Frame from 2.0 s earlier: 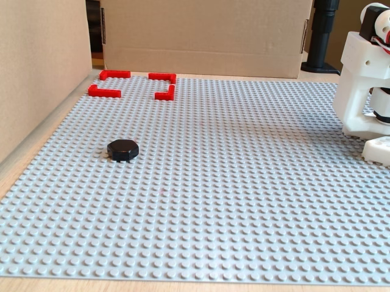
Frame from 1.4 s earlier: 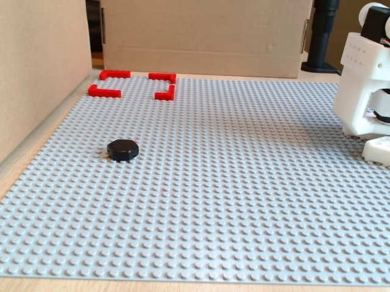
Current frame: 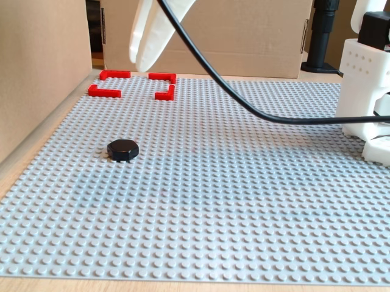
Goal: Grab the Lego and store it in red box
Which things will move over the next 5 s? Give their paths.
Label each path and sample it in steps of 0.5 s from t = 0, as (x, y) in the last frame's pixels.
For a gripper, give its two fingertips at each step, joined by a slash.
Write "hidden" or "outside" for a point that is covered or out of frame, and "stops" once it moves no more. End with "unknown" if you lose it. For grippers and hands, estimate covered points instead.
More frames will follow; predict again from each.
black octagonal Lego piece: (123, 150) (123, 150) (123, 150) (127, 151) (141, 150) (155, 150) (167, 149) (170, 149) stops
white robot gripper: (141, 71)/(133, 62) (127, 141)/(121, 125) (116, 149)/(114, 132) (121, 158)/(117, 139) (120, 143)/(117, 129) (120, 128)/(118, 120) (125, 120)/(124, 116) (150, 142)/(149, 135) (154, 111)/(153, 106) (178, 142)/(177, 135) (180, 152)/(179, 141)

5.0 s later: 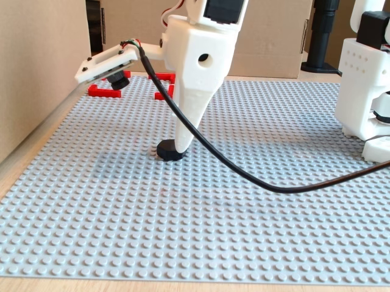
black octagonal Lego piece: (172, 150) (172, 150) (171, 154) (156, 83) (150, 61) (147, 56) (147, 58) (146, 57) (142, 82) stops
white robot gripper: (180, 152)/(179, 141) (180, 167)/(175, 143) (174, 167)/(171, 148) (156, 93)/(155, 81) (147, 69)/(151, 60) (141, 62)/(150, 55) (138, 61)/(152, 57) (137, 60)/(152, 56) (138, 60)/(154, 56) outside outside

